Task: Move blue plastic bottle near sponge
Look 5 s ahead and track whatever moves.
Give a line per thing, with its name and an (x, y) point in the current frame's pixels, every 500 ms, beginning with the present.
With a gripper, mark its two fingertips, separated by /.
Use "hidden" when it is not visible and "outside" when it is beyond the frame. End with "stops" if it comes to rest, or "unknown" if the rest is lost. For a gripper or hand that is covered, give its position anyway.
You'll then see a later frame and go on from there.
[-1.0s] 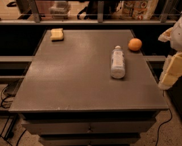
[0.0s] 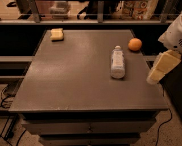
blue plastic bottle: (118, 63) (118, 63) (118, 63) (118, 63) (118, 63) (118, 63) (118, 63) (116, 61) (117, 59) (113, 49) (108, 45)
robot gripper: (150, 82)/(160, 40) (142, 76)/(160, 43) (142, 76)/(160, 42) (132, 71)/(153, 45) (119, 66)/(141, 46) (111, 67)/(132, 50) (104, 69)/(126, 54) (107, 71)/(125, 60) (113, 70)/(125, 62) (112, 58)/(121, 51) (108, 53)/(116, 47)

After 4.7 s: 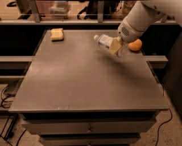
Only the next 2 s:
blue plastic bottle: (111, 46) (106, 44) (100, 42) (89, 39) (81, 37)
robot gripper: (112, 54)/(120, 47) (106, 53)/(114, 46) (100, 52)/(108, 45) (88, 48)/(97, 41) (79, 44)/(89, 39)

